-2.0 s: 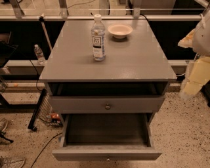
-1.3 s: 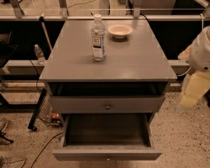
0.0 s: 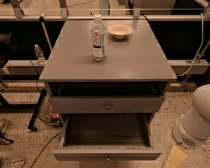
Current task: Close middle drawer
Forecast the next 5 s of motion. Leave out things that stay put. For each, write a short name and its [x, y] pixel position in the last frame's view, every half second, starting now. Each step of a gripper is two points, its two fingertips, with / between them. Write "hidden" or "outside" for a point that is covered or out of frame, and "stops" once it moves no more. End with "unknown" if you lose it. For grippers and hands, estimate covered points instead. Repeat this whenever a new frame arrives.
robot gripper: [167, 167]/[174, 131] [164, 167]/[172, 136] [161, 167]/[169, 144] [153, 167]/[161, 152] [149, 167]/[158, 155] [148, 167]/[157, 158] [146, 167]/[155, 167] [144, 167]/[153, 167] [144, 167]/[153, 167] [142, 167]/[152, 167] [139, 167]/[147, 164]

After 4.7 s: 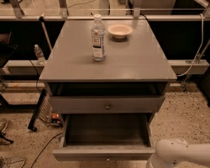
grey wooden drawer with knob: [107, 135] [107, 135] [107, 135] [107, 135] [107, 133] [107, 130] [107, 126] [107, 122] [107, 119] [107, 117] [107, 115]
robot gripper: [142, 167]/[151, 167] [137, 167]/[144, 162] [132, 167]/[138, 156] [131, 166]/[136, 152] [130, 161]/[136, 148] [130, 154]/[135, 143] [130, 147]/[135, 138] [130, 142]/[135, 134] [131, 137]/[135, 130] [131, 133]/[136, 127] [133, 132]/[137, 126]

